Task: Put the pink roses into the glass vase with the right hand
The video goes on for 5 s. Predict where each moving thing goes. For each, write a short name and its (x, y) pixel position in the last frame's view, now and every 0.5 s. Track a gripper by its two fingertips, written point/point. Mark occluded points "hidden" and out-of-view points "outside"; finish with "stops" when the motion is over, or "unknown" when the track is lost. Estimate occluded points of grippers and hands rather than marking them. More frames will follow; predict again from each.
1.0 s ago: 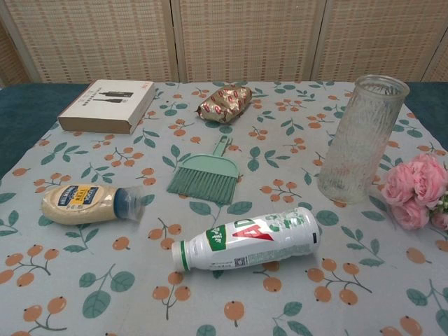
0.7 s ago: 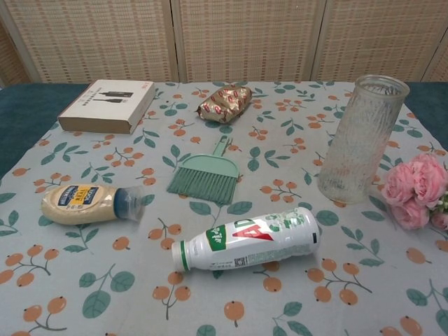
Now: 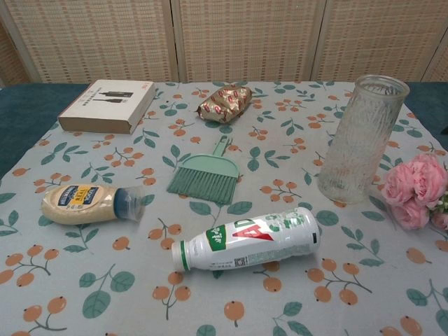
pink rose bouquet: (419, 191) (421, 200) (425, 201) (430, 181) hidden (443, 81) (414, 41) (409, 31) (409, 41) (398, 53) (384, 54)
black robot gripper: (441, 134)/(447, 171) (424, 170)/(446, 216) (437, 173)/(447, 207) outside outside outside outside outside outside (406, 32)/(414, 17) (418, 48)/(430, 22)

